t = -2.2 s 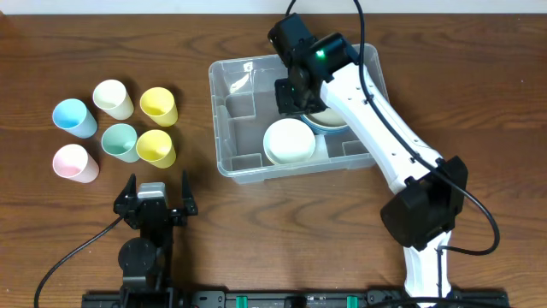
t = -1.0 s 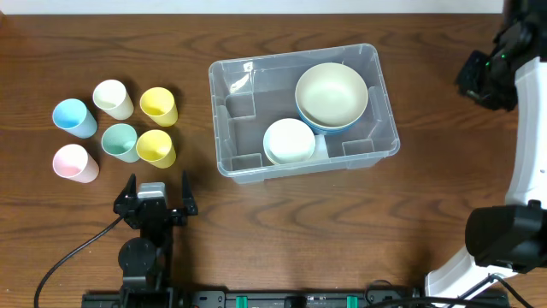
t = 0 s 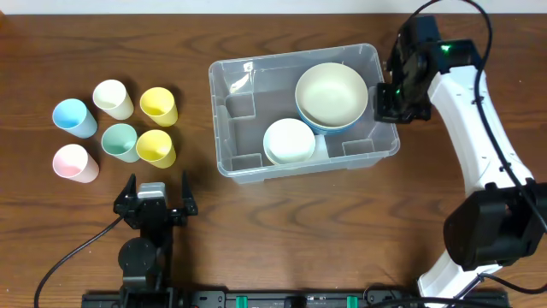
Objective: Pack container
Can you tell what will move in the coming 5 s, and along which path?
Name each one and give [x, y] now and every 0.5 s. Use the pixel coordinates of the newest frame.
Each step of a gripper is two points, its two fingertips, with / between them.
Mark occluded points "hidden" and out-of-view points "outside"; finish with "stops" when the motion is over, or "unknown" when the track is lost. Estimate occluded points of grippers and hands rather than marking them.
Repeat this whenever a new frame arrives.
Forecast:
robot's left gripper: [135, 175]/[182, 172] [135, 175]/[182, 172] [135, 175]/[182, 172] [135, 175]/[182, 172] [135, 175]/[182, 172] [135, 175]/[182, 172] [135, 175]/[182, 172] [135, 175]/[182, 172] [146, 174]/[191, 173] [117, 174]/[174, 175] [131, 156]/[183, 156]
robot's right gripper: [384, 118]/[384, 118] [377, 139]/[377, 139] [376, 147]/[376, 147] [366, 154]/[366, 154] [364, 158]/[364, 158] [357, 137]/[362, 137] [417, 92]/[444, 100] [459, 96]/[503, 119] stops

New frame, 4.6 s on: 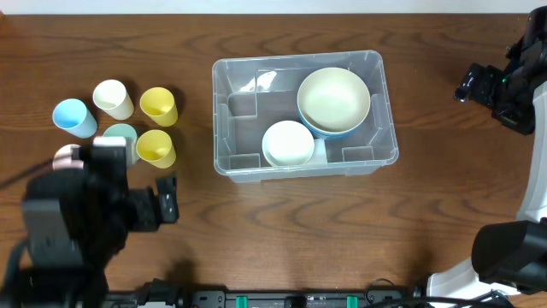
yellow cup: [156, 148] [156, 148] [156, 148] [156, 148] [156, 148] [156, 148] [157, 149] [158, 150] [161, 135] [206, 90] hidden
robot's left gripper: [116, 172]/[173, 172] [135, 150]/[186, 150] [156, 148]/[193, 147] [162, 146]/[192, 145] [157, 139]/[182, 136] [162, 147]/[185, 144] [169, 150]/[182, 148] [174, 152]/[175, 152] [160, 133]/[161, 133] [201, 103]/[202, 103] [259, 89]/[260, 90]

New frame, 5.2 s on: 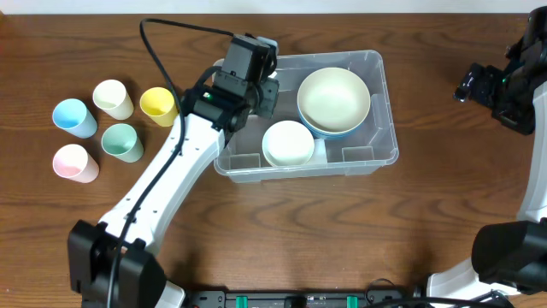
robot's left gripper: [261, 85]/[262, 85] [259, 96]/[260, 96] [259, 106]/[260, 107] [254, 103]/[265, 107] [247, 99]/[271, 107] [239, 75]/[265, 82] [206, 84]/[224, 85] [152, 94]/[172, 89] [156, 110]/[179, 105] [161, 108]/[176, 105] [168, 116]/[174, 115]

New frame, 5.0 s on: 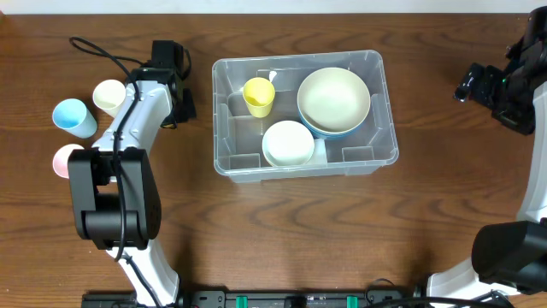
robot's left gripper: [168, 116]/[174, 115] [164, 100]/[165, 100] [212, 70]/[213, 70] [270, 100]/[270, 100] [271, 101]/[272, 102] [271, 96]/[272, 97] [261, 90]/[277, 96] [232, 83]/[250, 88] [124, 107]/[146, 102] [114, 124]/[134, 116] [124, 133]/[139, 128]

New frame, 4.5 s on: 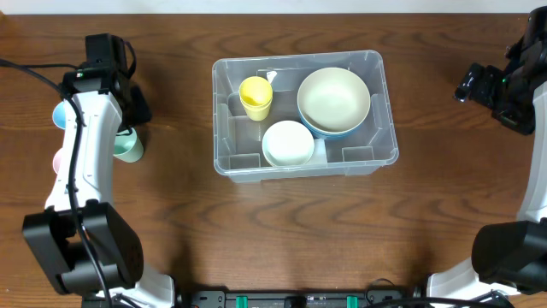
robot's left gripper: [114, 124]/[134, 116] [124, 133]/[139, 128] [130, 142]/[143, 138] [133, 141]/[140, 139] [138, 146]/[139, 146] [135, 136]/[136, 135] [184, 92]/[185, 92] [263, 98]/[264, 98] [264, 93]/[265, 93] [263, 93]/[264, 94] [252, 88]/[275, 99]

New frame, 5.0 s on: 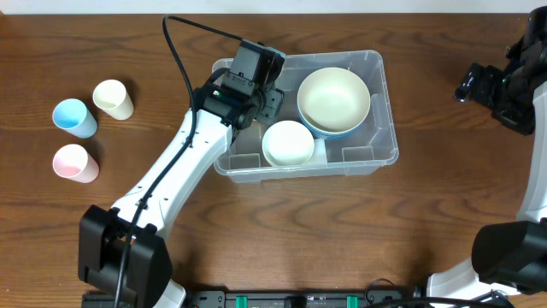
robot's left gripper: [252, 88]/[275, 99] [252, 83]/[276, 96] [248, 94]/[265, 106] [250, 95]/[263, 104] [255, 102]/[257, 103] [262, 102]/[263, 102] [241, 95]/[242, 95] [226, 88]/[251, 100] [229, 86]/[259, 103] [229, 99]/[250, 109] [223, 99]/[237, 106]

